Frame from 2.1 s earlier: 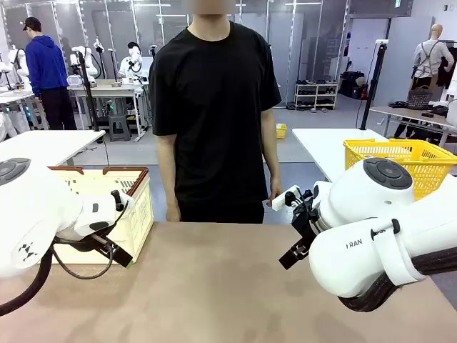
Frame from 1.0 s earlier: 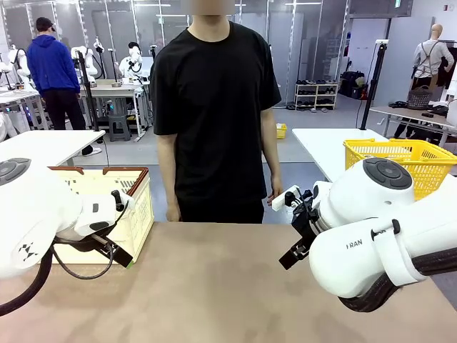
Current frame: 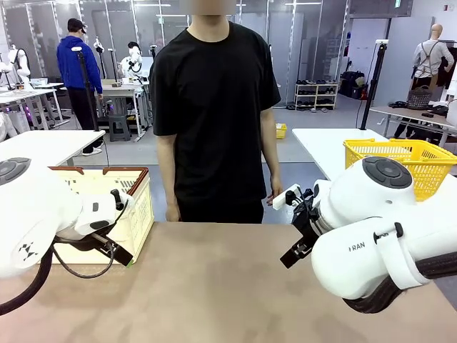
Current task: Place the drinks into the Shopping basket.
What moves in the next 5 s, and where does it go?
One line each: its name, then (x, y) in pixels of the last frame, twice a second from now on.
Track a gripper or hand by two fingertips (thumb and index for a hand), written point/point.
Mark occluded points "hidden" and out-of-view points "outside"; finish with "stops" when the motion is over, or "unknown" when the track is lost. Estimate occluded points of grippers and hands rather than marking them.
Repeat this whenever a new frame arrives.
hand on the left: (179, 222)/(176, 230) (179, 222)/(175, 230) (179, 222)/(175, 230) (178, 223)/(174, 231) (175, 224)/(171, 232) (177, 225)/(173, 233) (203, 225)/(199, 234) (266, 208)/(266, 219) (332, 171)/(337, 181) (368, 147)/(373, 156) (361, 109)/(370, 118)
hand on the right: (268, 204)/(273, 207) (268, 204)/(273, 207) outside outside outside (258, 201)/(262, 205) (267, 197)/(270, 200) outside outside outside outside
robot's left gripper: (130, 262)/(106, 247) (153, 242)/(122, 236) (165, 233)/(129, 229) (164, 233)/(128, 228) (152, 239)/(118, 229) (117, 245)/(85, 233) (90, 256)/(67, 235) (70, 256)/(48, 235) stops
robot's right gripper: (310, 244)/(286, 262) (288, 230)/(257, 247) (279, 215)/(243, 229) (281, 212)/(244, 227) (289, 215)/(253, 232) (325, 225)/(295, 246) (354, 235)/(331, 259) (366, 235)/(344, 260) stops

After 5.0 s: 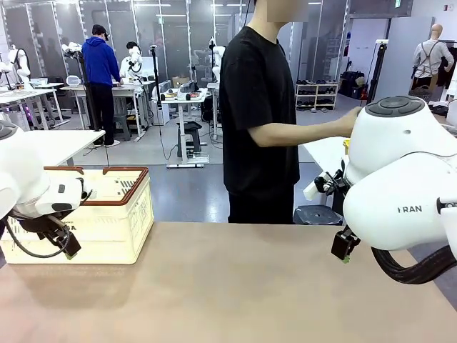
green soda can: hidden (296, 157) (246, 206) (227, 252) (224, 262) stops
hand on the left: (361, 109)/(370, 118) (293, 145)/(299, 164) (242, 188)/(247, 213) (228, 228)/(226, 261) (235, 225)/(232, 248) (248, 210)/(245, 215) (237, 216)/(233, 223) (227, 217)/(223, 224) (216, 216)/(213, 223) (237, 202)/(235, 210) (260, 169)/(261, 179)
hand on the right: outside outside (282, 202)/(286, 206) (273, 199)/(275, 202) (278, 193)/(280, 197) (290, 185)/(292, 189) (315, 169)/(320, 173) (365, 138)/(373, 143) (361, 141)/(369, 148) (337, 123)/(349, 125) (303, 116)/(318, 115)
robot's left gripper: (70, 256)/(46, 236) (70, 256)/(46, 236) (70, 256)/(46, 236) (70, 256)/(46, 236) (70, 256)/(46, 236) (89, 255)/(67, 234) (150, 241)/(131, 219) (185, 231)/(170, 209) (185, 230)/(170, 208) (203, 232)/(190, 209) (235, 230)/(223, 209)

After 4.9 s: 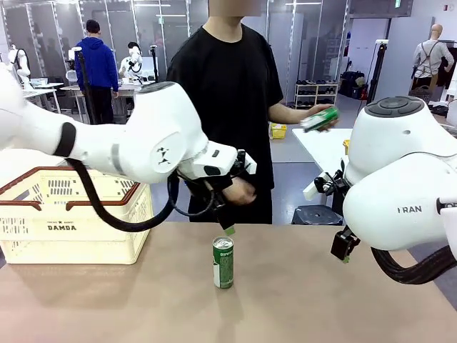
green soda can: (224, 262) (224, 262) (224, 262) (224, 262) (224, 262) (224, 262) (224, 265) (210, 247) (175, 212) (164, 201) (161, 196)
green soda can: (319, 119) (274, 138) (256, 146) (246, 144) (239, 136) (242, 140) (239, 144) (243, 144) (255, 138) (271, 138) (286, 141)
hand on the left: (254, 191)/(253, 199) (258, 146)/(261, 157) (245, 144)/(248, 155) (235, 145)/(237, 156) (229, 141)/(233, 152) (231, 143)/(234, 154) (229, 144)/(233, 155) (232, 144)/(237, 154) (245, 138)/(250, 152) (262, 136)/(268, 152) (277, 138)/(283, 153)
hand on the right: (318, 109)/(333, 106) (277, 129)/(291, 135) (261, 136)/(273, 150) (254, 135)/(262, 151) (246, 124)/(247, 138) (249, 127)/(251, 143) (245, 132)/(252, 146) (247, 131)/(256, 146) (261, 126)/(267, 141) (277, 127)/(282, 142) (290, 129)/(296, 145)
robot's left gripper: (232, 229)/(219, 208) (236, 236)/(225, 216) (234, 245)/(223, 225) (235, 254)/(224, 234) (234, 261)/(224, 241) (231, 262)/(226, 250) (230, 263)/(224, 250) (217, 241)/(212, 229) (177, 198)/(171, 187) (172, 199)/(166, 188) (173, 200)/(167, 189)

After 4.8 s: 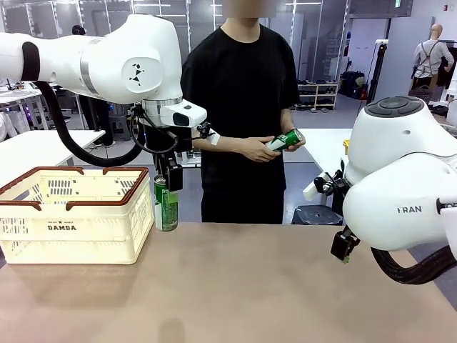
green soda can: (166, 203) (153, 186) (111, 158) (94, 158) (97, 170) (106, 185) (110, 202) (111, 217) (112, 225) stops
green soda can: (284, 141) (290, 141) (277, 139) (264, 140) (254, 141) (246, 143) (242, 144) (242, 143) (245, 142) (252, 141) (263, 141)
hand on the left: (273, 138)/(281, 153) (282, 139)/(288, 153) (270, 136)/(275, 151) (258, 137)/(261, 152) (247, 140)/(251, 154) (238, 144)/(244, 157) (235, 145)/(241, 157) (234, 145)/(242, 156) (236, 145)/(245, 154) (242, 144)/(251, 153) (253, 143)/(261, 152)
hand on the right: (288, 130)/(294, 145) (293, 129)/(300, 144) (284, 128)/(287, 142) (272, 128)/(274, 142) (262, 129)/(264, 142) (253, 130)/(256, 143) (246, 131)/(253, 144) (244, 129)/(253, 143) (246, 128)/(256, 141) (252, 128)/(263, 141) (263, 129)/(273, 141)
robot's left gripper: (173, 199)/(167, 189) (163, 183)/(154, 174) (119, 150)/(106, 146) (101, 149)/(86, 147) (104, 163)/(90, 162) (115, 178)/(101, 177) (119, 194)/(106, 193) (120, 209)/(106, 208) (121, 217)/(107, 217) stops

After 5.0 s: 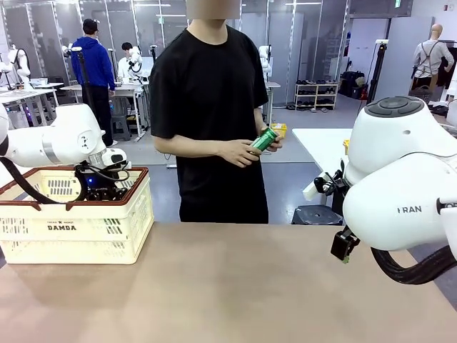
green soda can: (263, 141) (273, 141) (273, 141) (273, 142) (269, 144) (270, 155) (281, 180) (341, 261) (357, 277) (363, 283) (363, 283)
hand on the left: (253, 143)/(261, 152) (264, 141)/(271, 152) (265, 139)/(271, 152) (264, 140)/(269, 153) (260, 145)/(268, 157) (261, 154)/(269, 166) (274, 175)/(280, 189) (333, 248)/(333, 268) (337, 244)/(330, 266) (298, 232)/(292, 248) (244, 217)/(241, 225)
hand on the right: (263, 129)/(273, 141) (274, 129)/(285, 142) (280, 129)/(286, 144) (281, 129)/(285, 145) (276, 131)/(281, 144) (274, 141)/(283, 155) (273, 149)/(285, 163) outside outside outside (310, 171)/(314, 175)
robot's left gripper: (122, 217)/(107, 216) (120, 217)/(106, 216) (120, 216)/(100, 214) (122, 213)/(98, 211) (123, 206)/(99, 204) (123, 207)/(99, 205) (123, 206)/(98, 204) (116, 190)/(91, 185) (111, 176)/(87, 167) (89, 210)/(69, 193) (62, 231)/(52, 214)

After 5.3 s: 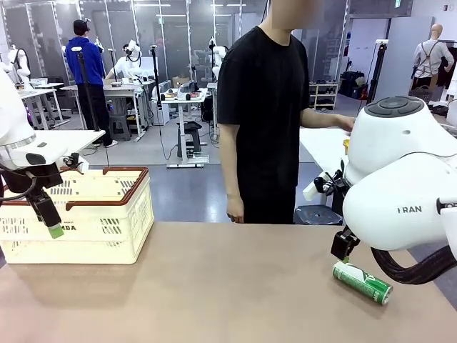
green soda can: (363, 283) (363, 283) (363, 283) (363, 283) (363, 283) (363, 283) (363, 283) (363, 282) (360, 264) (355, 242) (332, 240)
blue drink can: hidden hidden hidden (340, 118) (282, 125) (253, 130) (239, 135) (234, 133) (235, 133) (238, 132) (245, 135)
hand on the left: (243, 218)/(239, 225) (226, 217)/(223, 224) (216, 217)/(213, 224) (224, 195)/(222, 205) (249, 139)/(253, 154) (246, 124)/(254, 140) (231, 133)/(240, 145) (227, 129)/(234, 143) (228, 128)/(235, 142) (230, 128)/(238, 142) (238, 133)/(247, 146)
hand on the right: (354, 131)/(364, 130) (370, 146)/(380, 145) (367, 136)/(381, 129) (335, 111)/(351, 106) (280, 120)/(294, 131) (257, 119)/(267, 135) (245, 122)/(253, 138) (241, 121)/(248, 138) (242, 121)/(249, 138) (243, 121)/(251, 137) (249, 124)/(257, 138)
robot's right gripper: (366, 235)/(343, 259) (372, 236)/(349, 259) (377, 249)/(358, 269) (378, 262)/(360, 281) (379, 272)/(362, 291) (373, 274)/(360, 291) (371, 278)/(360, 291) (368, 283)/(361, 291) (367, 275)/(357, 285) (362, 244)/(348, 253) (352, 237)/(338, 247)

